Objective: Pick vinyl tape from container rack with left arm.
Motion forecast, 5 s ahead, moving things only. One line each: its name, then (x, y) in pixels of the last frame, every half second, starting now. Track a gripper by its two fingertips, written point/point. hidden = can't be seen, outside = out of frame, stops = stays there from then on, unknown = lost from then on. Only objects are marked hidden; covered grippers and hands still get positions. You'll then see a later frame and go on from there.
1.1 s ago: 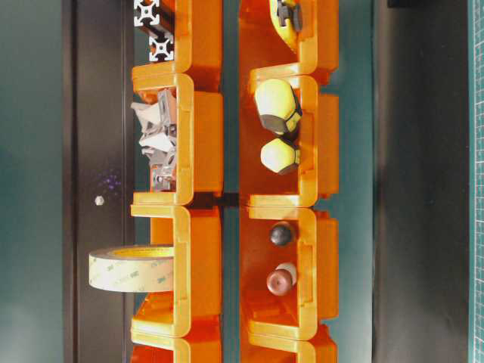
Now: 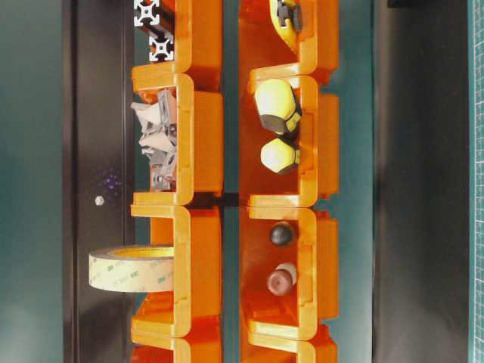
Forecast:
red vinyl tape roll: (165, 360) (165, 360) (165, 360) (165, 360) (105, 358) (191, 329) (311, 295) (429, 257) hidden hidden hidden
black robot gripper: outside outside outside outside outside outside (345, 287)/(374, 313) (427, 270)/(440, 296) (473, 249)/(482, 285) (458, 234)/(481, 287) (247, 356)/(266, 361)

